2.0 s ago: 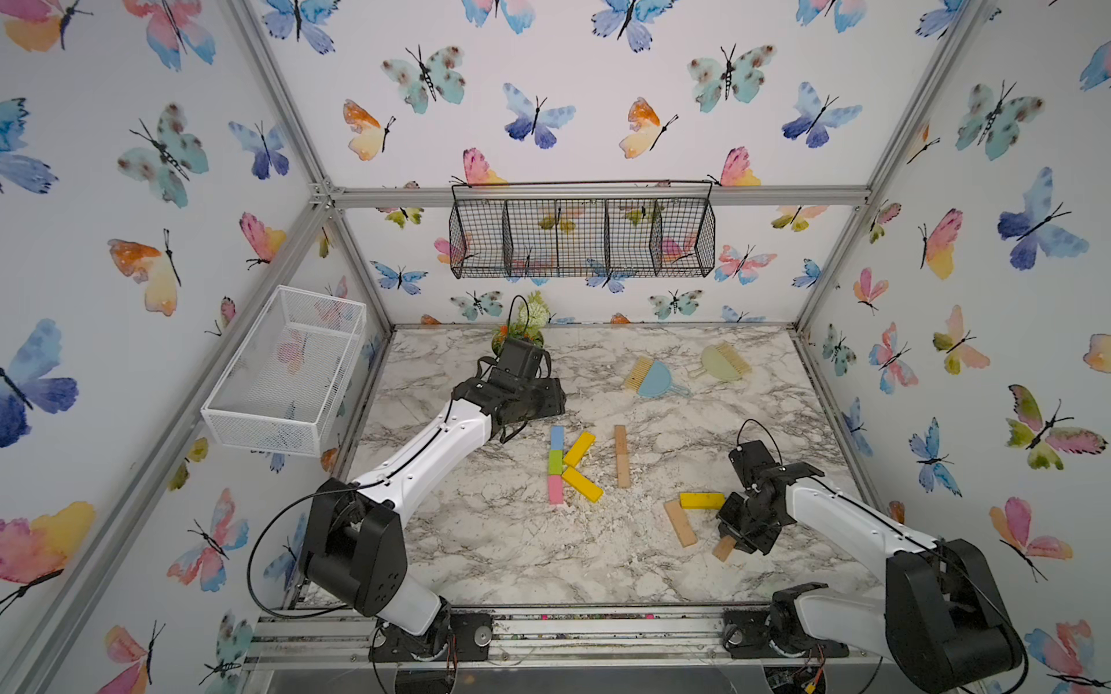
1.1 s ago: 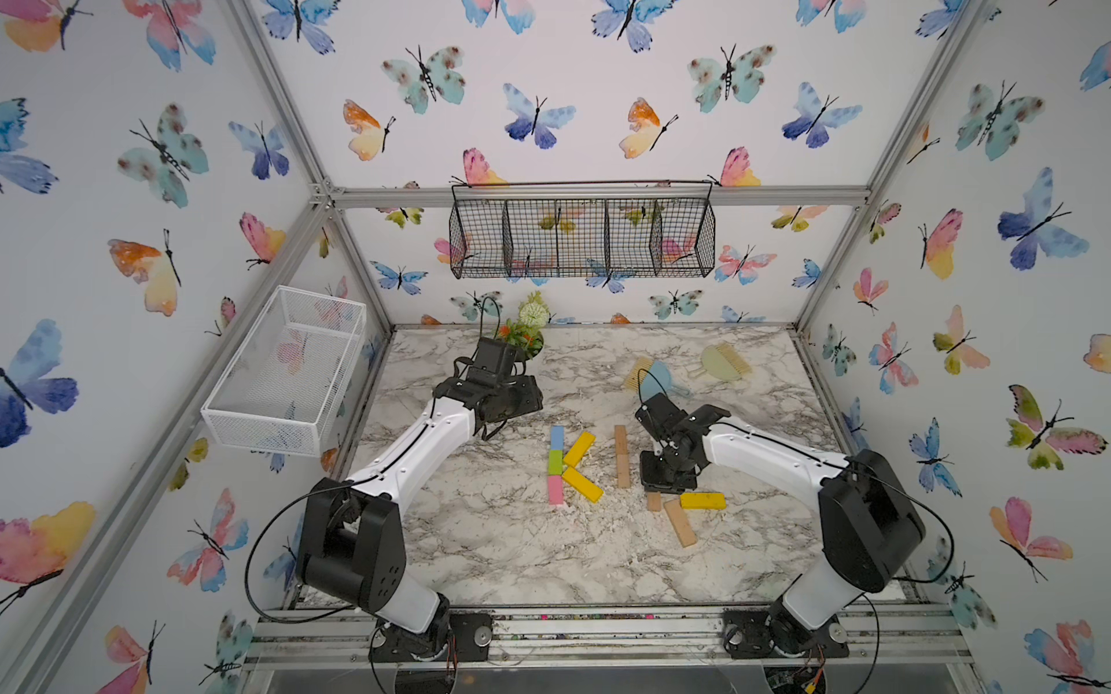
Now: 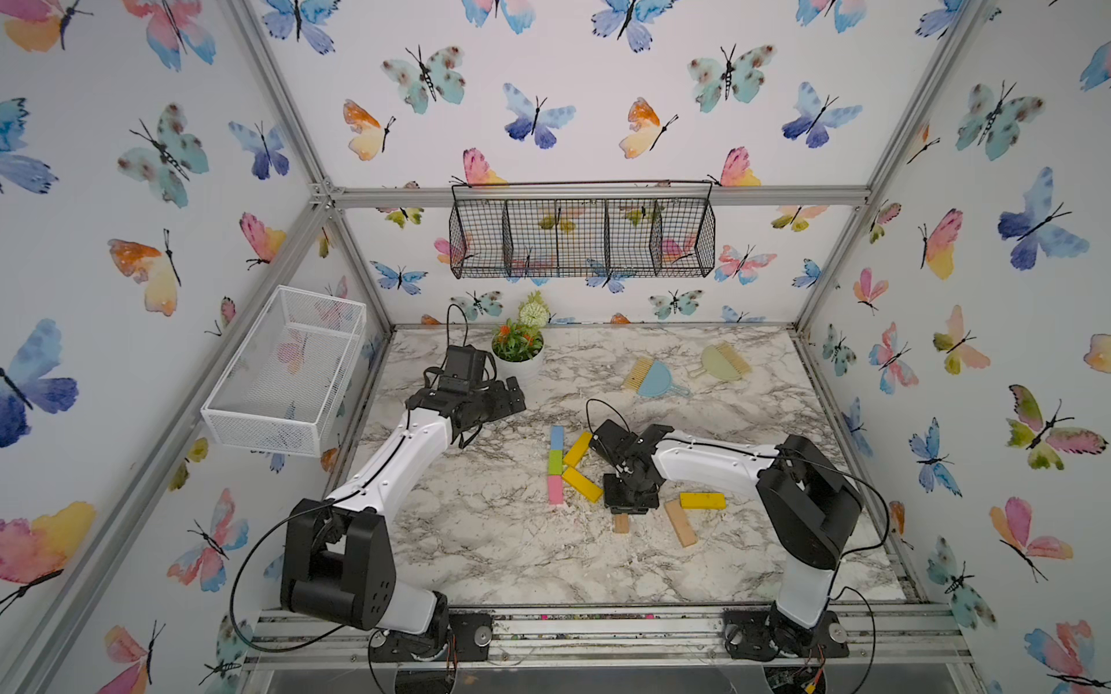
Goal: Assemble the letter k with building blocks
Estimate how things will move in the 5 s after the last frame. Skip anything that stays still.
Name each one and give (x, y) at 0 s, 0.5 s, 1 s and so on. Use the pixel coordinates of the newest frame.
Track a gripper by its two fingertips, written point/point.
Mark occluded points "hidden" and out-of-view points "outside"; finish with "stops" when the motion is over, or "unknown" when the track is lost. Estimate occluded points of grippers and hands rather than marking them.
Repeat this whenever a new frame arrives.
robot's left gripper: (482, 411)/(523, 396) (482, 410)/(523, 396) (484, 410)/(524, 396) (484, 410)/(524, 396) (484, 410)/(524, 396) (484, 410)/(524, 396) (484, 410)/(524, 396) (494, 411)/(535, 400) (604, 414)/(644, 431) (679, 472)/(704, 510) (688, 483)/(706, 516)
robot's right gripper: (614, 512)/(624, 512) (616, 510)/(627, 511) (619, 505)/(630, 506) (619, 504)/(630, 505) (619, 503)/(630, 503) (620, 500)/(631, 501) (615, 498)/(632, 499) (615, 476)/(637, 478) (735, 424)/(756, 441) (755, 433)/(773, 453) (754, 436)/(771, 456)

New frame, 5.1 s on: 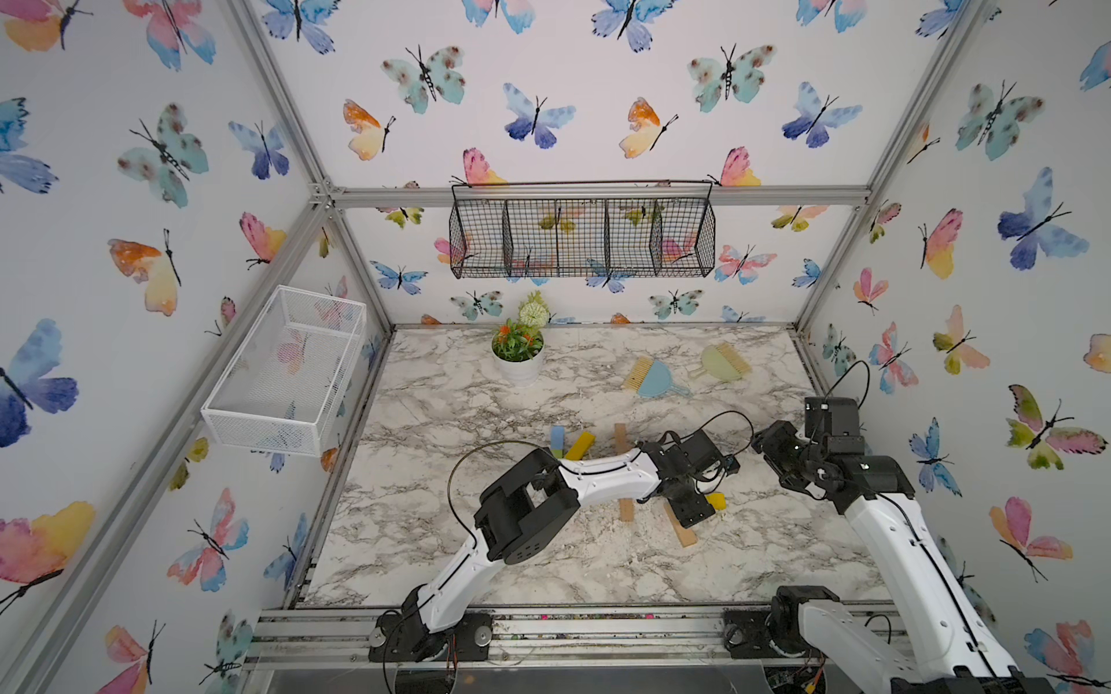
yellow block: (701, 500) (701, 501) (700, 498) (696, 491) (666, 457) (657, 445) (644, 449) stops
robot's left gripper: (688, 484)/(705, 518) (692, 495)/(703, 518) (695, 499)/(701, 513) (685, 485)/(692, 497) (659, 453)/(667, 464) (646, 438)/(656, 447) (636, 447)/(647, 455) stops

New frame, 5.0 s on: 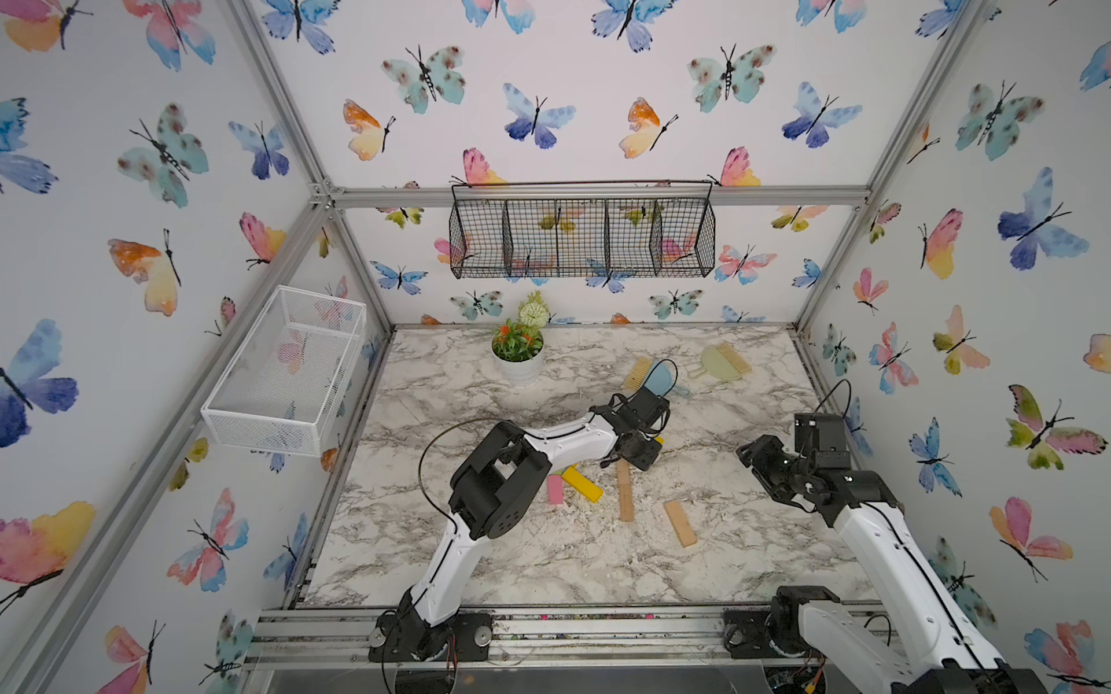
plain wooden block: (680, 522) (680, 522) (680, 522) (680, 522) (680, 522) (680, 522) (675, 513) (660, 489) stops
robot's left gripper: (638, 448)/(651, 457) (637, 447)/(653, 457) (642, 405)/(675, 426) (550, 365)/(593, 373) (503, 388)/(545, 384) stops
robot's right gripper: (738, 450)/(753, 469) (737, 451)/(753, 470) (725, 457)/(742, 473) (675, 505)/(698, 509) (672, 525)/(693, 524) (672, 528)/(692, 525) (674, 514)/(686, 512) (651, 484)/(661, 478) (650, 499)/(660, 492) stops

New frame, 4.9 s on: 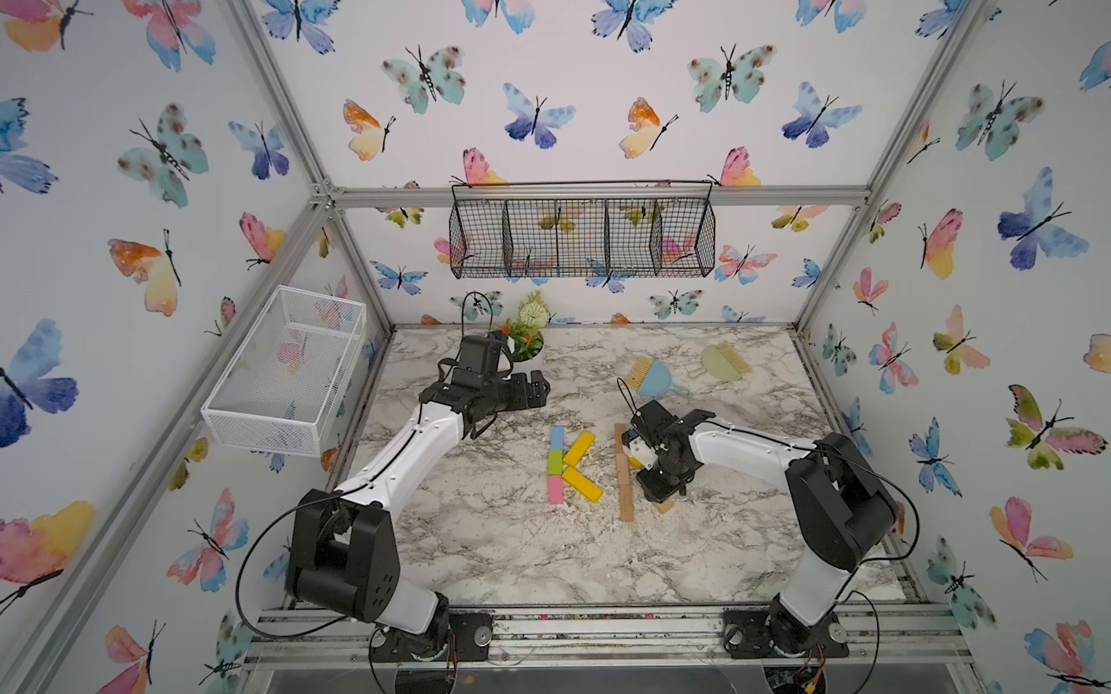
robot's left gripper: (508, 392)/(548, 387) (508, 392)/(548, 387) (508, 392)/(548, 387) (508, 392)/(548, 387) (508, 392)/(548, 387) (508, 392)/(548, 387) (507, 392)/(547, 387) (464, 389)/(508, 379) (399, 405)/(446, 384) (391, 432)/(436, 410) (393, 437)/(437, 416)
robot's right gripper: (647, 498)/(656, 492) (646, 500)/(655, 493) (644, 499)/(653, 492) (644, 498)/(652, 491) (643, 499)/(654, 490) (642, 500)/(657, 488) (640, 496)/(661, 479) (652, 447)/(689, 429) (736, 396)/(783, 407) (761, 408)/(806, 426) (772, 428)/(817, 449)

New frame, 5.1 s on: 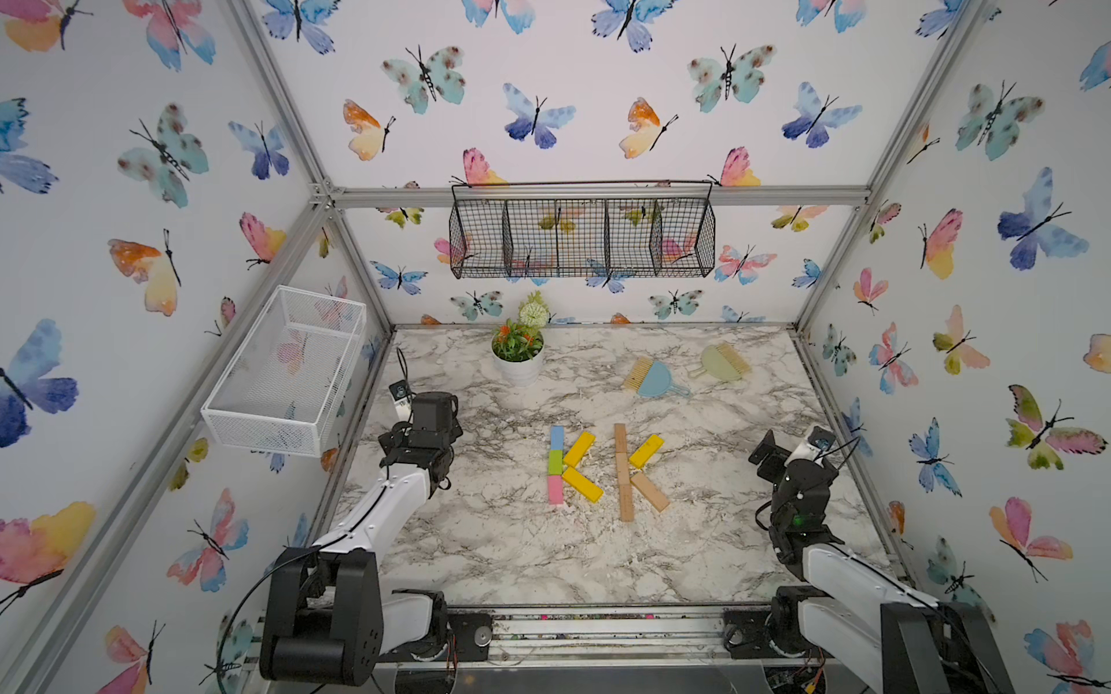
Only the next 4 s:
robot's left gripper: (393, 438)/(437, 417) (388, 443)/(432, 421) (394, 446)/(438, 427) (419, 438)/(464, 430) (433, 430)/(478, 430) (423, 433)/(468, 428) (426, 432)/(471, 429) stops
robot's right gripper: (768, 432)/(813, 451) (753, 431)/(798, 444) (727, 416)/(770, 418) (723, 420)/(766, 420) stops

